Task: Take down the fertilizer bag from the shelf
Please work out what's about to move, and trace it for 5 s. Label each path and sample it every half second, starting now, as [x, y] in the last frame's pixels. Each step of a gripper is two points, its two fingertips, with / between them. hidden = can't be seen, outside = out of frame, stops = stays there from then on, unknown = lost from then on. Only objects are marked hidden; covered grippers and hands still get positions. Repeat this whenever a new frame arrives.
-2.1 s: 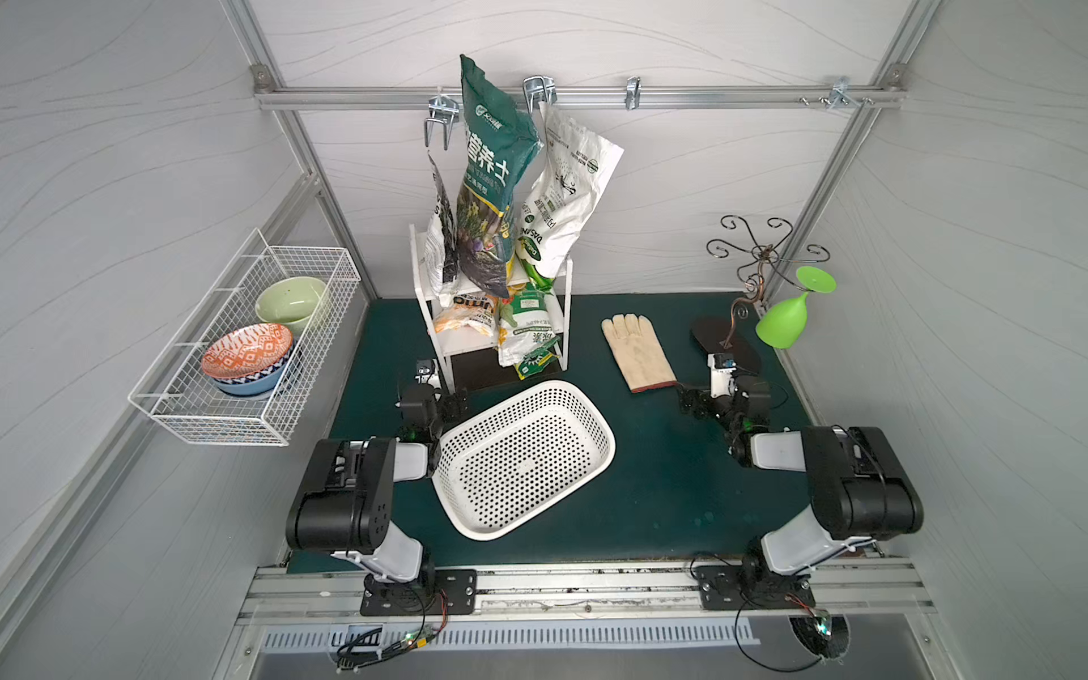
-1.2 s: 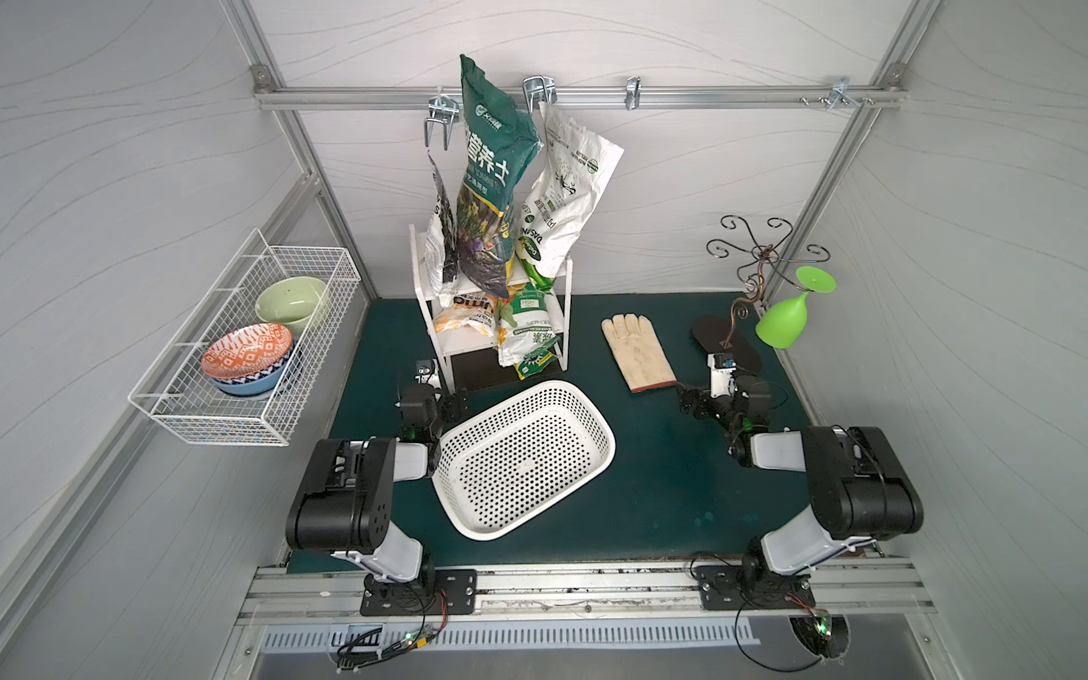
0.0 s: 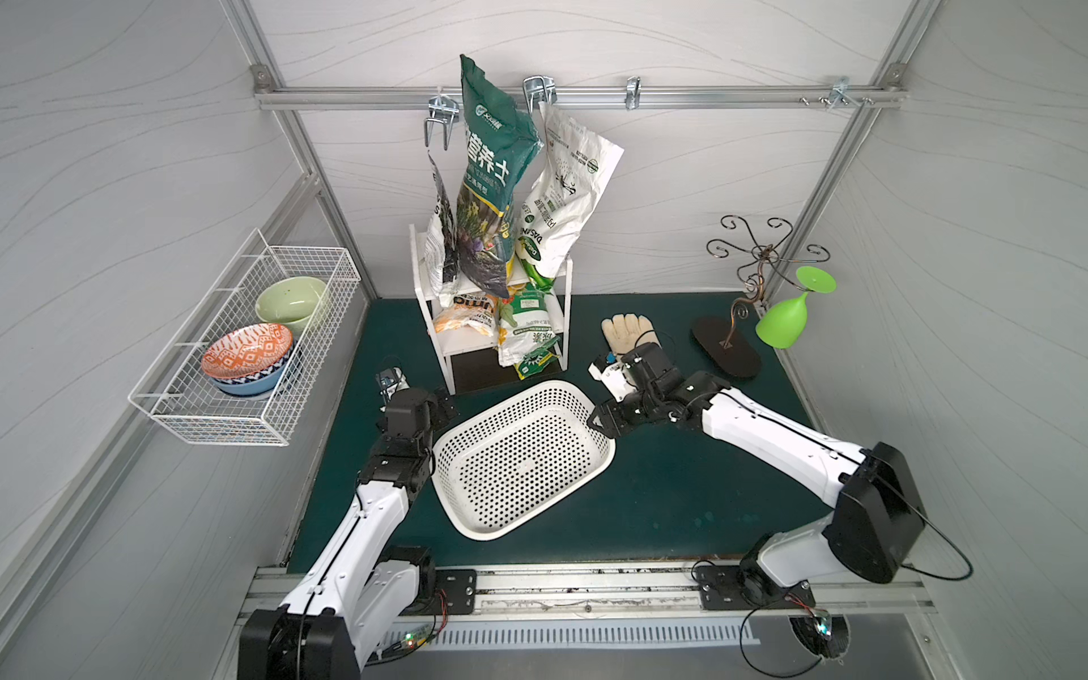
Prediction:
white perforated plastic basket: [524, 459] [524, 460] [527, 467] [571, 445] [583, 439] stops
large white fertilizer bag: [563, 192] [563, 192] [563, 192] [563, 192] [563, 192] [563, 192] [561, 191] [559, 189] [559, 189] [578, 208] [604, 238]
robot's left gripper: [400, 409]/[440, 389] [405, 402]/[446, 384] [406, 404]/[447, 386] [417, 403]/[455, 385] [441, 397]/[481, 384] [493, 391]/[529, 390] [511, 391]/[546, 401] [509, 391]/[545, 401] stops
robot's right gripper: [591, 421]/[606, 412] [603, 419]/[613, 414] [600, 425]/[603, 423] [663, 430]/[667, 430] [643, 403]/[679, 407] [632, 297]/[663, 295] [558, 249]/[593, 242] [554, 213]/[586, 210] [573, 193]/[573, 193] [590, 202]/[590, 202] [624, 235]/[624, 235]

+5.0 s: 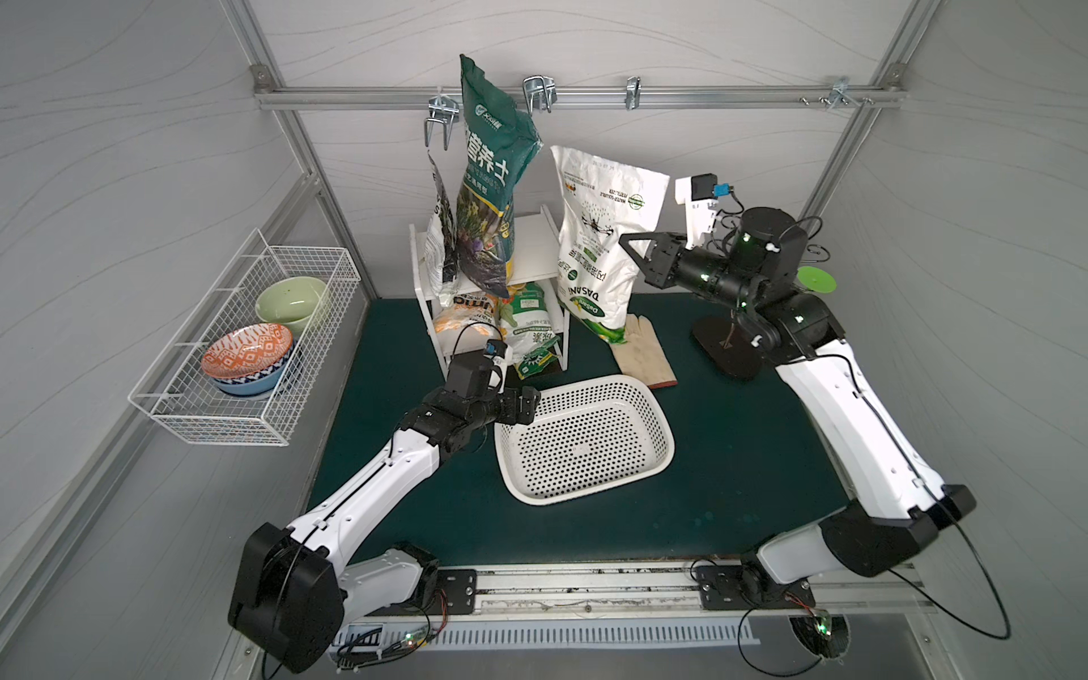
white perforated plastic basket: [583, 439] [583, 439] [581, 439] [579, 440] [576, 442] [576, 442] [576, 442] [578, 440] [607, 427] stops
large white fertilizer bag: [604, 238] [637, 330] [626, 369] [635, 379] [644, 389] [649, 397] [651, 398] [653, 398] [677, 388] stops
robot's left gripper: [502, 388]/[540, 396] [504, 397]/[542, 402] [499, 428]/[537, 423] [505, 433]/[540, 425] [506, 432]/[542, 424] [517, 394]/[552, 385] [481, 455]/[517, 438] [503, 461]/[507, 458] [535, 445]/[538, 442] [519, 404]/[539, 396] [514, 309]/[546, 313]
robot's right gripper: [624, 235]/[624, 235] [648, 322]/[648, 322] [635, 359]/[635, 359] [634, 370]/[634, 370] [664, 395]/[664, 395] [656, 367]/[692, 360] [662, 337]/[704, 327] [674, 341]/[718, 331] [671, 341]/[714, 331] [659, 344]/[698, 333] [654, 349]/[691, 339]

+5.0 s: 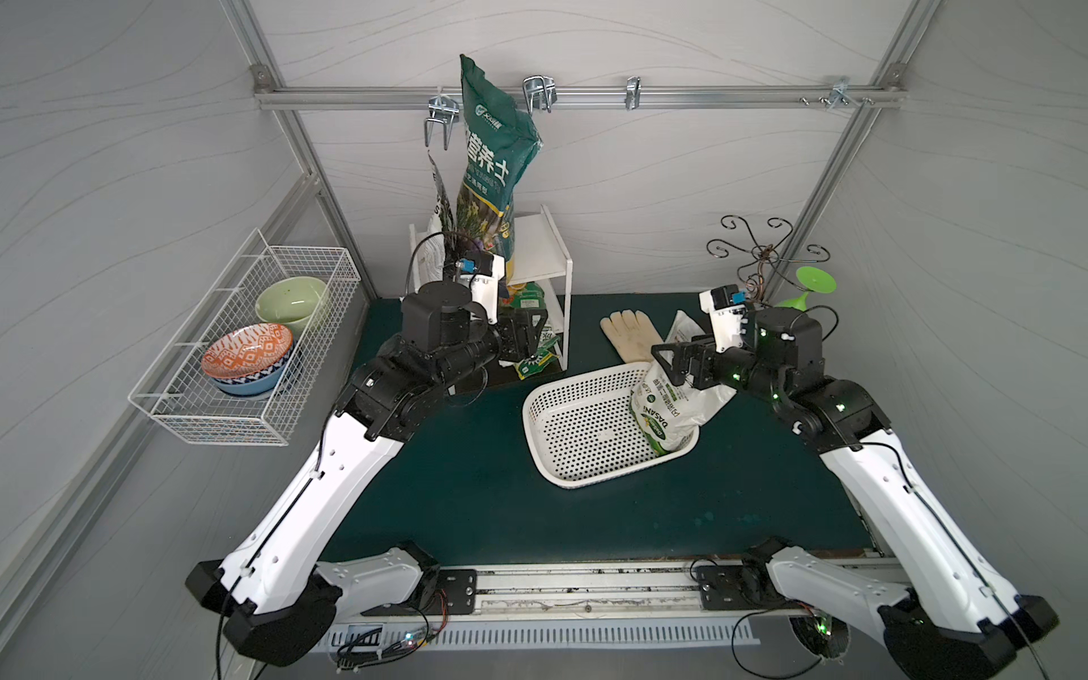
large dark green soil bag: [493, 178] [493, 178] [476, 175] [484, 175] [486, 175] [489, 175] [513, 213] [546, 265] [571, 304] [595, 339] [619, 374]
robot's left gripper: [514, 309]/[546, 313] [502, 242]/[547, 256] [471, 206]/[518, 216] [456, 225]/[506, 233] [471, 209]/[521, 219] [469, 193]/[503, 199] [500, 203]/[500, 203] [524, 255]/[525, 256] [575, 343]/[575, 343] [592, 382]/[593, 382] [613, 377]/[613, 377]
robot's right gripper: [654, 349]/[691, 339] [655, 351]/[693, 341] [655, 353]/[694, 341] [650, 355]/[688, 343] [650, 362]/[688, 350] [657, 369]/[697, 356] [660, 368]/[700, 355] [658, 354]/[696, 341] [669, 359]/[710, 352] [669, 364]/[709, 360] [666, 368]/[706, 364]

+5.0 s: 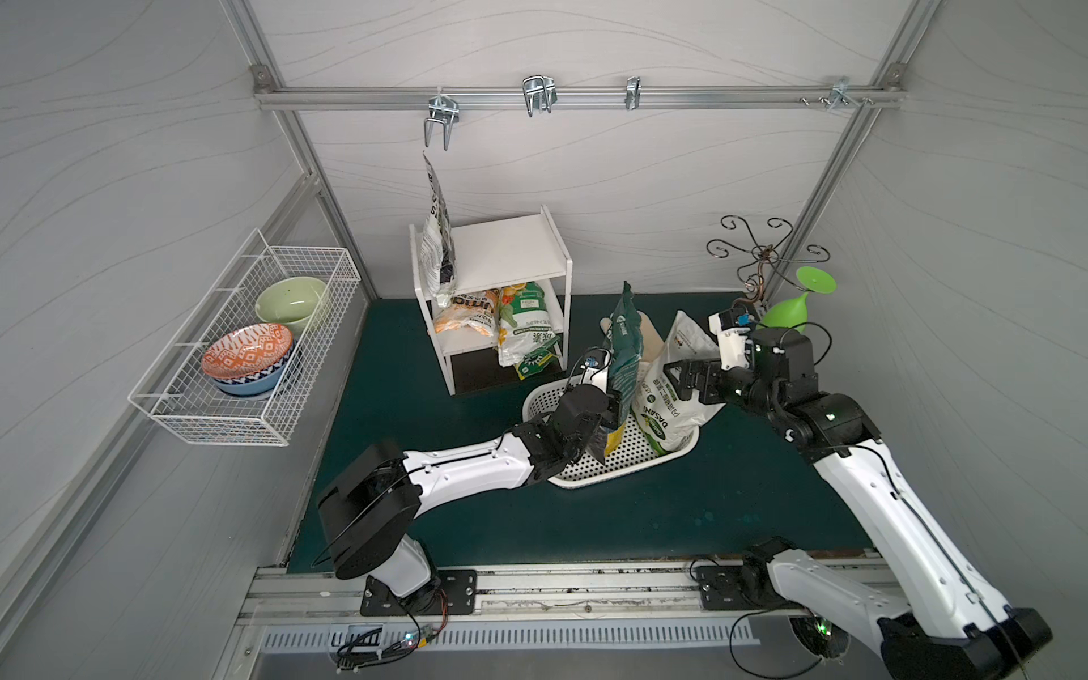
large dark green soil bag: [619, 374] [614, 389] [609, 396] [609, 396] [612, 395] [619, 393] [634, 385] stops
robot's left gripper: [613, 377]/[613, 377] [599, 367]/[637, 375] [541, 349]/[580, 353] [499, 408]/[529, 394] [511, 434]/[538, 421] [511, 433]/[537, 420] [509, 436]/[536, 423] [513, 429]/[540, 416] [521, 405]/[549, 399] [503, 350]/[538, 355] [456, 281]/[505, 294]
robot's right gripper: [666, 368]/[706, 364] [667, 359]/[706, 355] [639, 350]/[676, 342] [620, 347]/[645, 344] [617, 353]/[634, 351] [637, 346]/[637, 346] [643, 346]/[643, 346] [636, 355]/[661, 335] [644, 339]/[675, 324] [652, 336]/[683, 324] [651, 368]/[681, 361]

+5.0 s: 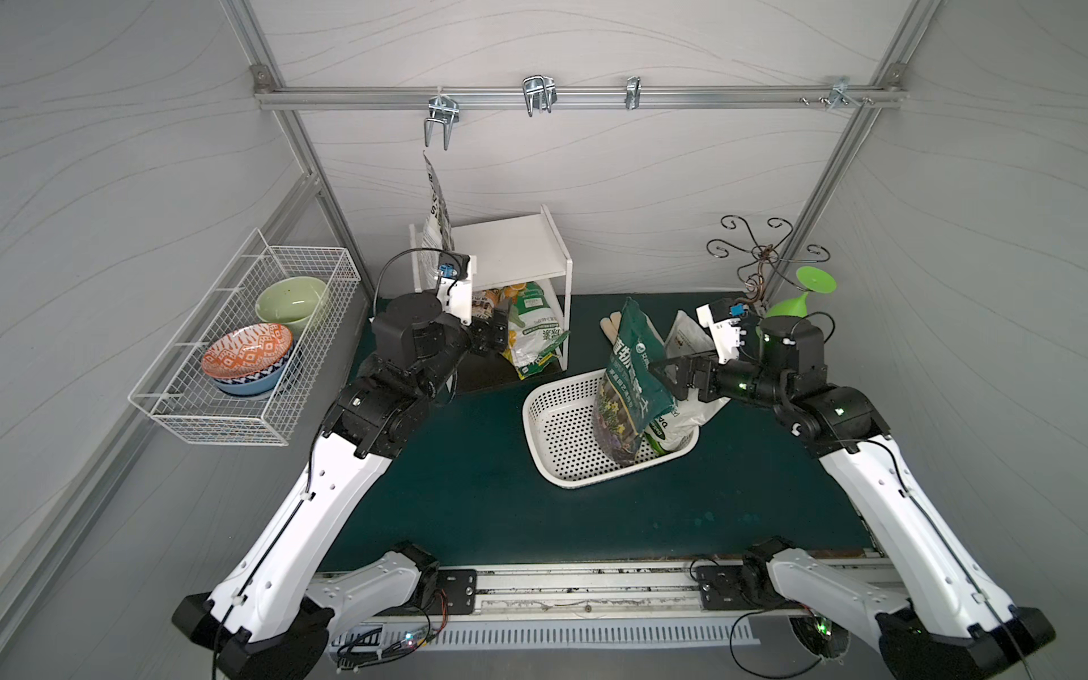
black and white printed bag: [439, 231] [439, 231] [443, 235] [465, 255] [533, 321] [574, 393] [570, 399] [568, 396] [556, 393] stops
robot's left gripper: [460, 286]/[508, 299] [402, 225]/[461, 232] [443, 224]/[443, 224] [471, 239]/[472, 239] [529, 295]/[529, 295] [584, 388]/[585, 389] [587, 396]/[587, 397] [588, 384]/[588, 384] [558, 370]/[560, 373] [541, 349]/[570, 380] [523, 372]/[557, 390]

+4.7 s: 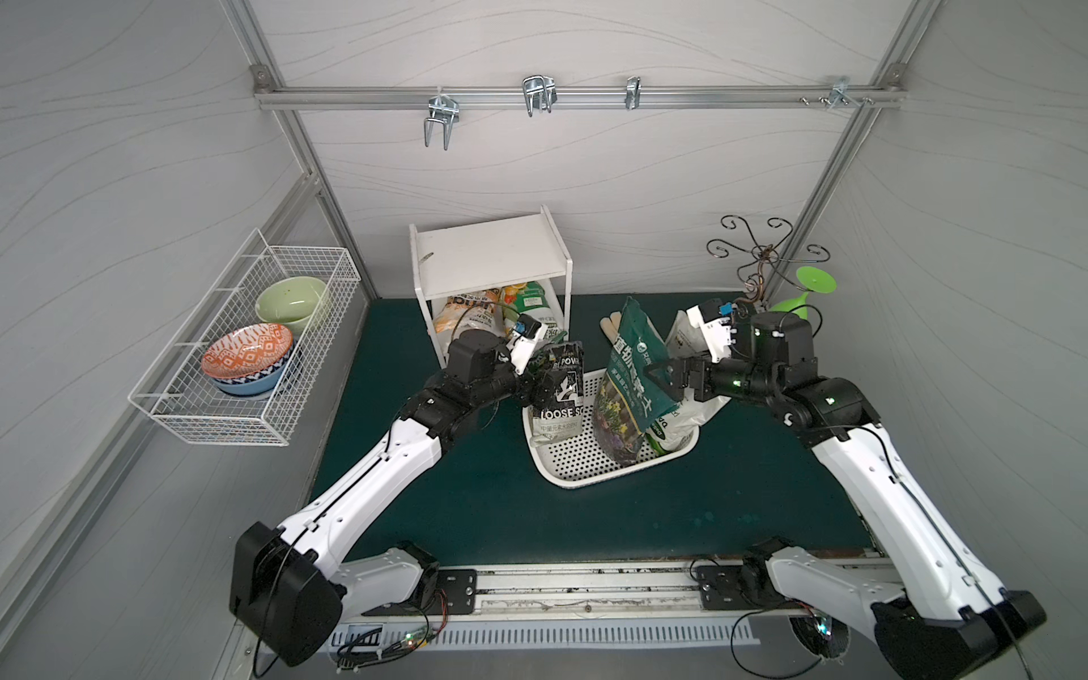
large white fertilizer bag: [683, 386] [685, 384] [687, 382] [689, 381] [692, 379] [692, 379] [692, 379] [692, 379] [692, 379] [692, 378] [702, 373]
robot's left gripper: [531, 347]/[565, 374] [519, 382]/[549, 392] [555, 367]/[555, 367] [568, 364]/[569, 364] [566, 367]/[568, 368] [525, 346]/[555, 359] [487, 349]/[520, 346] [478, 408]/[507, 400] [466, 407]/[500, 396] [459, 406]/[494, 395] [472, 388]/[504, 378]
robot's right gripper: [645, 370]/[674, 361] [608, 388]/[636, 363] [589, 397]/[613, 377] [587, 397]/[610, 377] [582, 399]/[605, 378] [581, 402]/[604, 379] [563, 440]/[574, 426] [563, 473]/[578, 457] [548, 491]/[560, 473] [550, 479]/[554, 473] [555, 470]/[559, 465]

